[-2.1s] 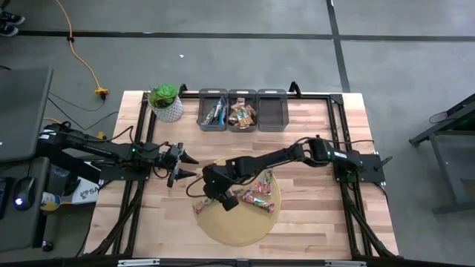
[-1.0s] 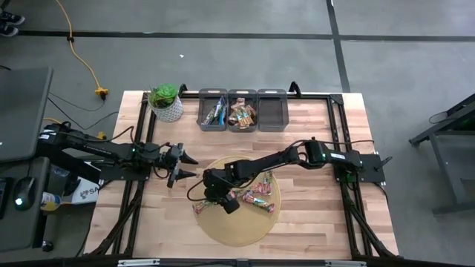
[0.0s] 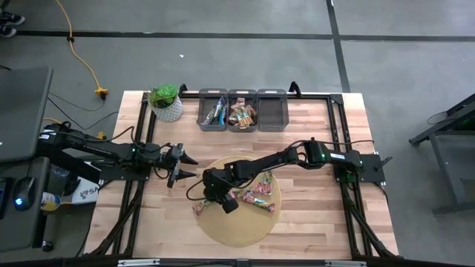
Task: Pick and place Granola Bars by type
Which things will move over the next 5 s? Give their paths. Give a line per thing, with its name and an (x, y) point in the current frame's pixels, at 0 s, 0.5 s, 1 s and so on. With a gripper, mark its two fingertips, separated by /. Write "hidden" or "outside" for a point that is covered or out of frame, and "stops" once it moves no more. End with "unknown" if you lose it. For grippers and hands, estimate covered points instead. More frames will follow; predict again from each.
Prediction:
pink and green granola bar: (206, 203) (205, 204) (204, 200) (202, 169) (200, 137) (207, 117) (227, 114) (247, 111) (264, 114) (270, 116) (270, 116)
robot's right gripper: (213, 203)/(210, 197) (212, 201)/(210, 197) (207, 207)/(205, 202) (192, 207)/(190, 202) (187, 169)/(188, 163) (230, 102)/(236, 98) (260, 101)/(265, 98) (266, 115)/(270, 113) (273, 111)/(276, 109) (271, 112)/(277, 109) (264, 104)/(270, 99)

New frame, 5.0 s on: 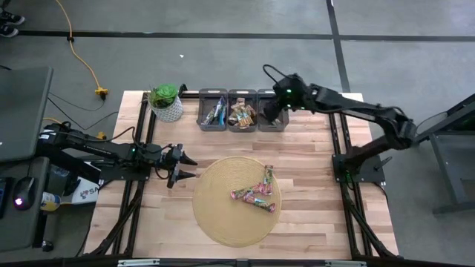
pink and green granola bar: (267, 180) (267, 180) (267, 180) (267, 180) (267, 180) (267, 180) (267, 180) (267, 179) (266, 179) (266, 178) (260, 170)
robot's right gripper: (264, 104)/(270, 99) (266, 135)/(270, 129) (275, 164)/(283, 161) (263, 179)/(272, 177) (262, 176)/(271, 176) (263, 174)/(272, 173) (263, 174)/(272, 174) (263, 173)/(271, 173) (264, 173)/(270, 173) (264, 173)/(268, 172) (257, 171)/(261, 170)

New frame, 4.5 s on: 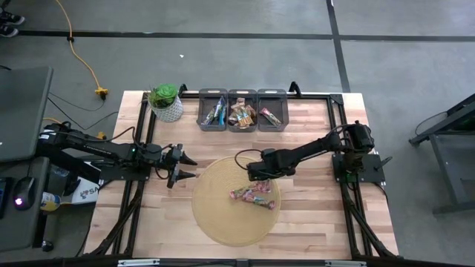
pink and green granola bar: (266, 178) (260, 170) (257, 155) (267, 115) (277, 94) (276, 103) (275, 108) stops
robot's right gripper: (264, 173)/(268, 172) (257, 171)/(261, 170) (254, 148)/(258, 147) (264, 106)/(269, 104) (273, 90)/(277, 88) (271, 102)/(275, 101) (272, 103)/(276, 102) (272, 104)/(276, 103) (268, 107)/(274, 105) (257, 112)/(262, 107) (253, 149)/(255, 141)

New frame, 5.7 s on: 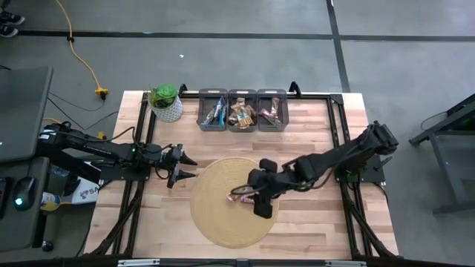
robot's right gripper: (248, 197)/(249, 187) (243, 208)/(245, 198) (241, 211)/(243, 202) (241, 216)/(242, 206) (256, 210)/(256, 201) (258, 208)/(259, 199) (255, 207)/(256, 198) (255, 210)/(256, 201) (253, 206)/(254, 196) (254, 202)/(254, 196) (252, 201)/(252, 198)

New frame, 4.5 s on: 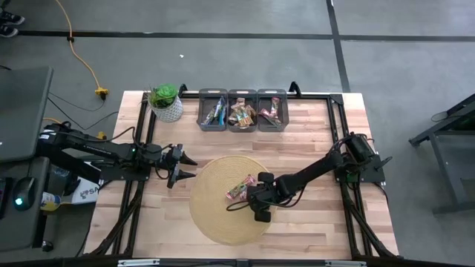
pink and green granola bar: (255, 197) (253, 197) (236, 197) (217, 179) (222, 126) (256, 83) (278, 77) (278, 80) (272, 87) (275, 101) (273, 110)
robot's right gripper: (254, 202)/(254, 196) (252, 201)/(252, 198) (235, 204)/(235, 201) (213, 186)/(213, 182) (218, 123)/(220, 120) (253, 85)/(255, 82) (281, 80)/(283, 77) (281, 77)/(283, 75) (269, 87)/(271, 84) (272, 101)/(274, 101) (272, 109)/(276, 107)

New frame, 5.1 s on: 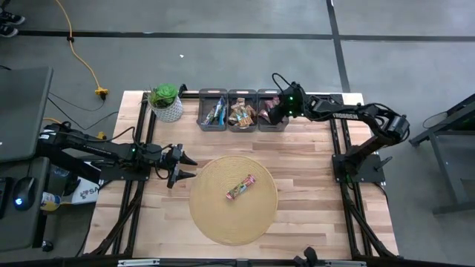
robot's right gripper: (269, 109)/(274, 106) (249, 114)/(249, 109) (239, 139)/(236, 131) (241, 171)/(239, 162) (241, 189)/(237, 181) (245, 185)/(240, 179) (246, 187)/(241, 182) (245, 187)/(238, 179) (245, 189)/(238, 181) (245, 192)/(238, 184) (244, 191)/(240, 185)

